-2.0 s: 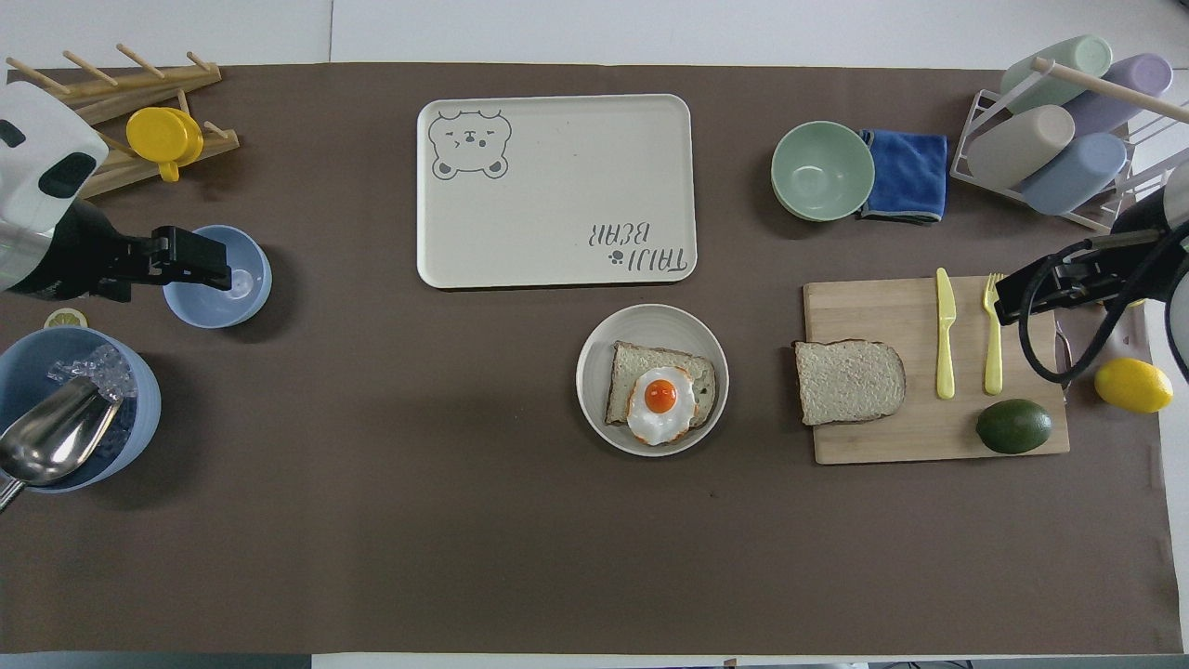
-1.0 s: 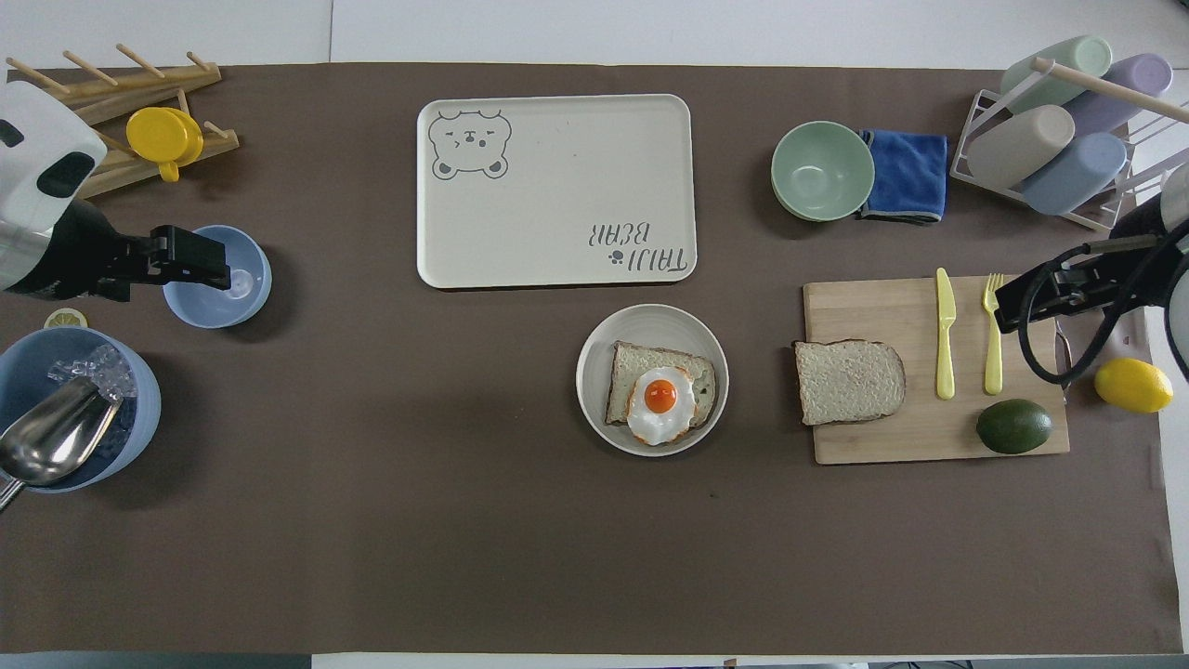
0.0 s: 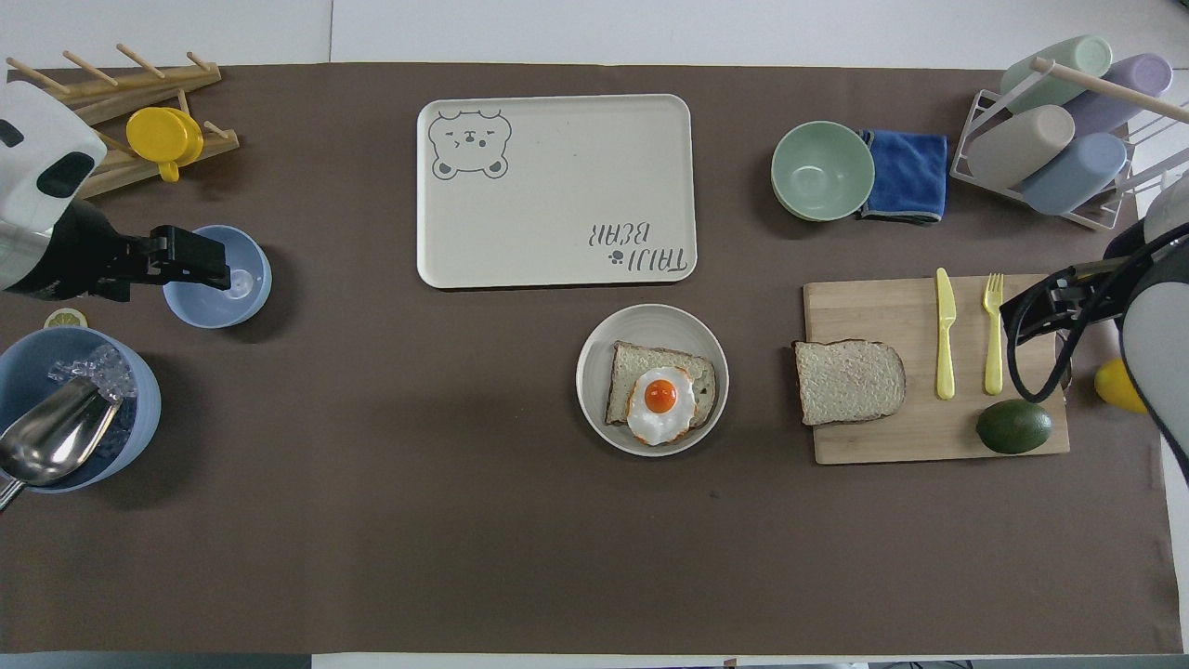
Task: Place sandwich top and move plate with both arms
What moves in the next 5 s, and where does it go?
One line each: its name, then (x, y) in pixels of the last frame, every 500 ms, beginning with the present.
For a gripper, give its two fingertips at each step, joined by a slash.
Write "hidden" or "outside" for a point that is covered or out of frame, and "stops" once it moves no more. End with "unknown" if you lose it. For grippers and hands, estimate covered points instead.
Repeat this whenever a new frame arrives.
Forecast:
robot's left gripper: (219, 275)/(124, 287) (219, 275)/(124, 287) (219, 275)/(124, 288) (219, 276)/(125, 288) (219, 276)/(124, 288) (219, 276)/(124, 288) (219, 276)/(124, 288) (219, 277)/(125, 289) (219, 278)/(125, 290) (219, 278)/(124, 290) (181, 277)/(87, 295)
robot's right gripper: (1114, 318)/(1013, 333) (945, 335)/(860, 363) (876, 323)/(803, 345) (849, 347)/(778, 361) (849, 365)/(779, 373) (848, 377)/(779, 383) (841, 385)/(785, 389) (818, 385)/(806, 386) (839, 378)/(832, 379) (825, 423)/(817, 425) (784, 407)/(777, 409)

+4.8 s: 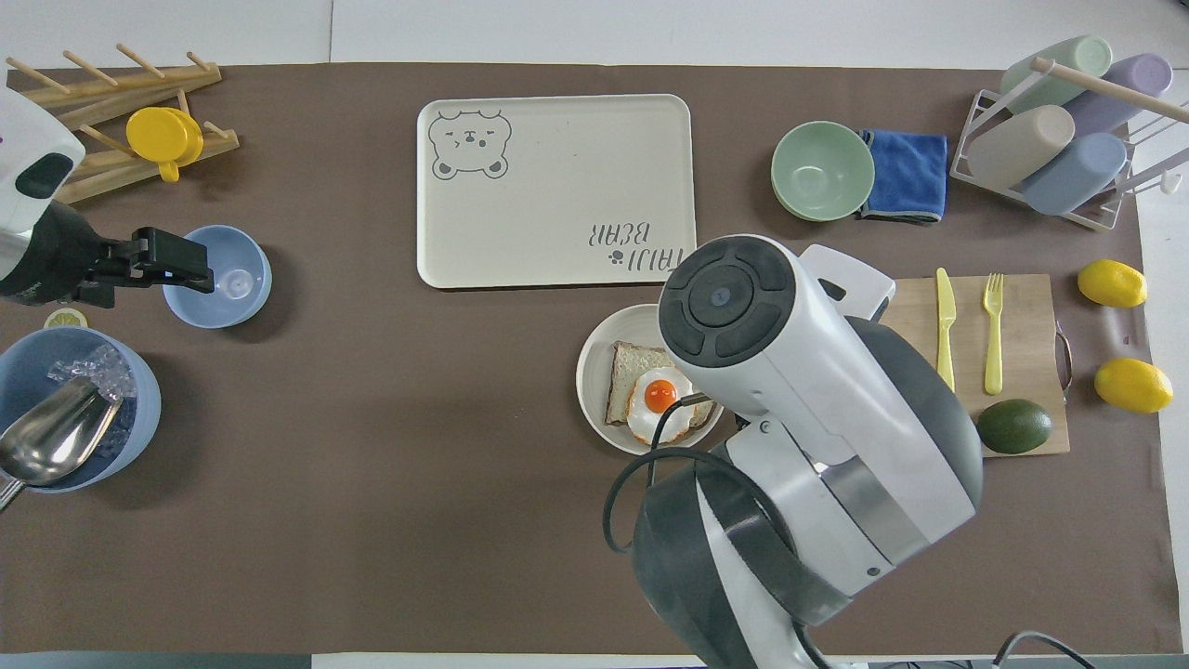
robot's left gripper: (202, 278)/(107, 293) (156, 277)/(63, 298) (101, 285)/(10, 314) (93, 287)/(2, 317) (96, 290)/(5, 320) (103, 287)/(13, 317) (108, 289)/(18, 318) (164, 293)/(82, 320) (302, 291)/(233, 313) (459, 328)/(394, 339) (552, 340)/(491, 347)
robot's right gripper: (826, 408)/(818, 409) (693, 401)/(686, 403) (662, 380)/(656, 382) (648, 385)/(642, 386) (643, 386)/(637, 387) (638, 390)/(622, 391) (654, 388)/(597, 391) (705, 333)/(628, 332) (887, 268)/(799, 273) (1037, 250)/(942, 258) (1092, 272)/(994, 282)

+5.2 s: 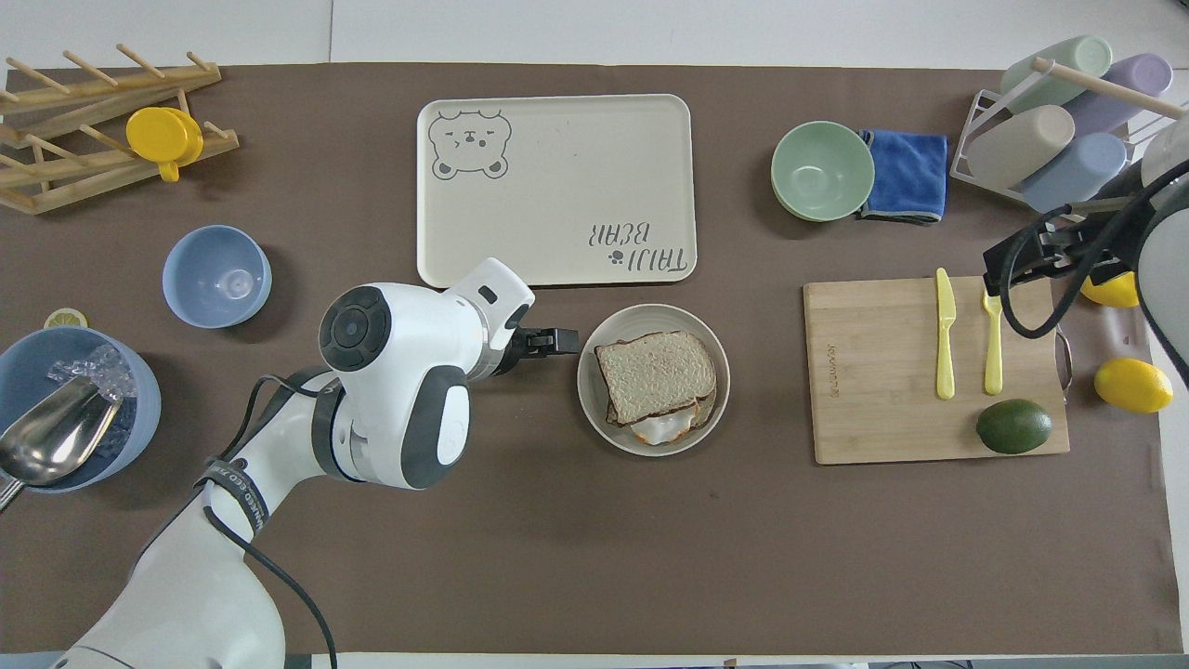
plain bread slice: (656, 375) (656, 375) (656, 375) (654, 373) (650, 362) (643, 341) (625, 315) (591, 247) (559, 180) (546, 160) (542, 160)
round white plate with egg toast: (652, 379) (652, 379) (652, 379) (651, 378) (648, 373) (643, 361) (628, 336) (599, 269) (570, 203) (559, 180) (554, 180)
robot's left gripper: (568, 340)/(508, 345) (585, 341)/(530, 342) (593, 356)/(539, 357) (585, 360)/(556, 361) (578, 364)/(575, 364) (577, 363)/(574, 363) (556, 344)/(553, 344) (512, 273)/(509, 274) (498, 218)/(495, 219) (487, 198)/(485, 199) (486, 199)/(483, 201)
robot's right gripper: (1092, 273)/(993, 283) (1087, 294)/(989, 305) (1108, 306)/(1010, 321) (1112, 298)/(1013, 312) (1113, 297)/(1015, 311) (1118, 296)/(1018, 309) (1127, 294)/(1026, 307) (1127, 294)/(1025, 308) (1131, 299)/(1029, 311) (1162, 302)/(1060, 310) (1174, 303)/(1072, 309)

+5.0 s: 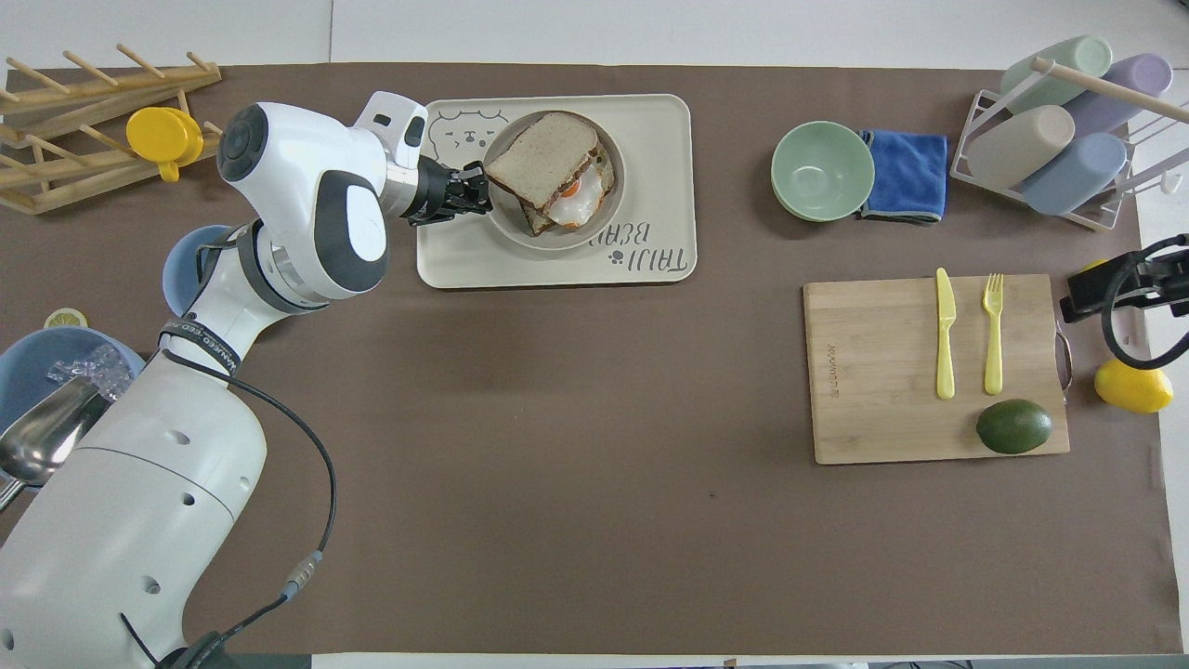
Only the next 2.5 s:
robot's left gripper: (486, 199)/(483, 201) (496, 193)/(461, 212) (477, 203)/(423, 226) (354, 205)/(287, 227) (253, 242)/(165, 259) (155, 290)/(58, 305)

